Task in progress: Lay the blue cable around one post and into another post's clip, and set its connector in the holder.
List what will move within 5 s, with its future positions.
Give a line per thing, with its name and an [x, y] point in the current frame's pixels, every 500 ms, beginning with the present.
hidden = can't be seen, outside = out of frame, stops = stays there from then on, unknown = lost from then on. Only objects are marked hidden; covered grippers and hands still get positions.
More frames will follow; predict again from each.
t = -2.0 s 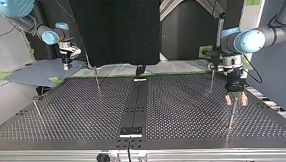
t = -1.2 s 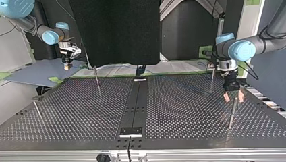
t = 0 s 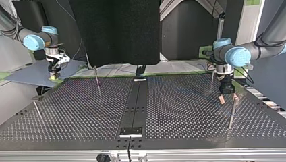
blue cable: [157, 83] [155, 86] [153, 87] [151, 87] [151, 86] stops
robot's right gripper: [55, 76] [51, 80] [41, 84] [32, 86] [36, 89] [38, 88] [35, 91] [39, 93] [37, 94] stops

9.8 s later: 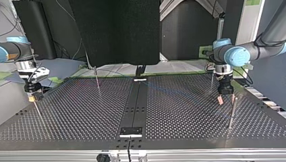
robot's left gripper: [226, 99] [226, 99] [221, 97] [220, 96] [222, 93] [224, 90] [222, 79] [233, 81] [254, 90] [246, 96] [241, 97]

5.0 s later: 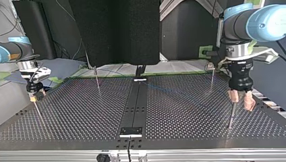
robot's left gripper: [241, 97] [240, 97] [240, 97] [239, 97] [238, 96] [211, 87] [190, 69] [178, 51] [166, 41] [155, 39] [156, 42]

